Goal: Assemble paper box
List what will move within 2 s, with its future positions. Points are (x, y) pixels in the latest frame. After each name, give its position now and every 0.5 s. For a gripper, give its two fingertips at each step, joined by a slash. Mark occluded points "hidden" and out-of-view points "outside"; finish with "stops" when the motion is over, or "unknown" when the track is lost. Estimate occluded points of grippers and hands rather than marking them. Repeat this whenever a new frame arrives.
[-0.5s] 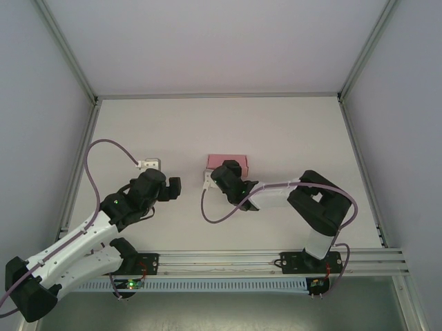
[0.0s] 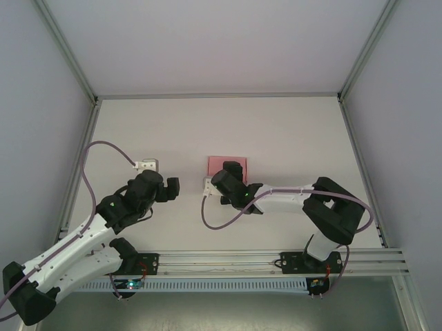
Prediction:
robot's left gripper: (146, 180)/(173, 179) (143, 178)/(170, 175) (116, 160)/(142, 153) (120, 165)/(144, 159) (127, 154)/(150, 152)
robot's right gripper: (225, 188)/(227, 165) (229, 181)/(241, 157) (294, 155)/(321, 155) (291, 159)/(315, 160) (291, 146)/(315, 147)

